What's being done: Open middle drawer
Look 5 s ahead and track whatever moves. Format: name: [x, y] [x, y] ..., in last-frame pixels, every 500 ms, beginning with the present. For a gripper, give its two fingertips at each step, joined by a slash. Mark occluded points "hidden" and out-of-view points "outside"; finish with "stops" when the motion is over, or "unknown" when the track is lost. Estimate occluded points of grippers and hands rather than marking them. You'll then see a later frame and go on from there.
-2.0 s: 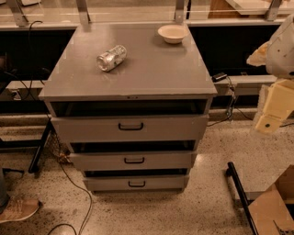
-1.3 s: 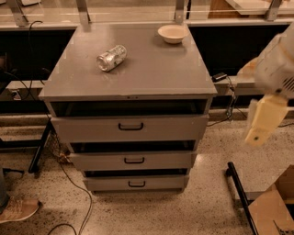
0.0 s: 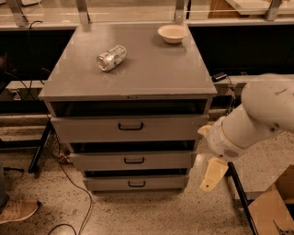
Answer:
robot gripper with beige fingers: [198, 131]/[204, 190] [195, 152]/[198, 208] [189, 160]/[191, 213] [182, 161]/[185, 211] [175, 163]/[179, 209] [172, 162]/[177, 207] [165, 157]/[173, 202] [161, 150]/[168, 193] [161, 146]/[168, 188] [164, 143]/[170, 184] [168, 146]/[171, 181]

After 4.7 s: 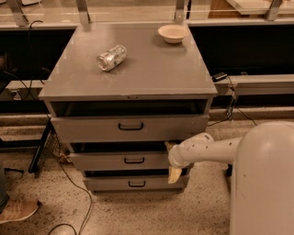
grey drawer with black handle: [133, 157] [133, 159] [133, 161] [133, 166] [133, 174] stops
robot gripper with beige fingers: [165, 142]/[170, 183] [169, 148]/[172, 181] [173, 154]/[174, 178] [176, 165]/[176, 182] [178, 180]/[177, 191] [178, 180]/[177, 191] [178, 180]/[177, 191] [177, 177]/[176, 194] [176, 175]/[175, 199] [174, 178]/[175, 201] [173, 180]/[174, 203]

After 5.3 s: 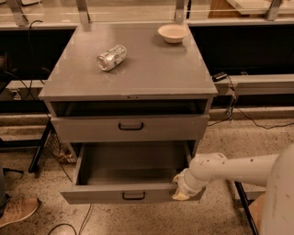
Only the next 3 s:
grey drawer with black handle: [133, 174] [133, 181] [133, 183] stops
robot gripper with beige fingers: [173, 180]/[173, 198] [176, 193]/[176, 209] [178, 196]/[177, 214] [178, 197]/[177, 214] [178, 197]/[177, 215] [190, 182]/[188, 218] [201, 166]/[198, 220]

